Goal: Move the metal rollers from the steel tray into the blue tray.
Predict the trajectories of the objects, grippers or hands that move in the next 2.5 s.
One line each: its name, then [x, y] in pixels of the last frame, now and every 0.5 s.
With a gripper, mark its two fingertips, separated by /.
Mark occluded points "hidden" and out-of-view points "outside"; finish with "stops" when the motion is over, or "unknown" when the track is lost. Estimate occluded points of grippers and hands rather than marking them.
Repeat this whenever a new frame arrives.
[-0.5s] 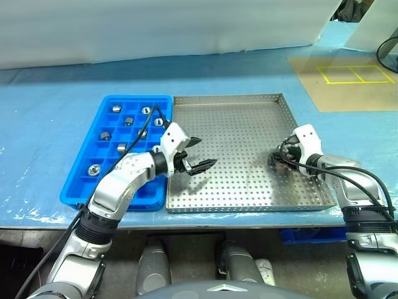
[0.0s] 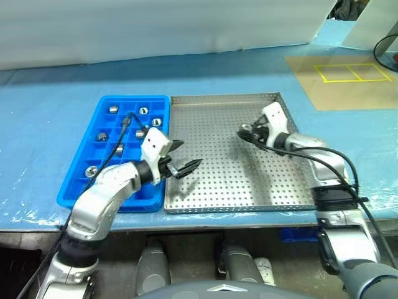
metal roller: [246, 129] [192, 142] [170, 164] [174, 176] [163, 184] [154, 185]
left gripper: [184, 142]/[203, 159] [163, 162]/[185, 179] [151, 179]/[175, 194] [150, 170]/[174, 186] [170, 148]/[191, 163] [176, 134]/[195, 150]
right gripper: [242, 126]/[238, 133] [187, 139]/[185, 150] [167, 156]/[166, 172] [169, 159]/[169, 180] [204, 138]/[196, 155] [236, 136]/[221, 152]

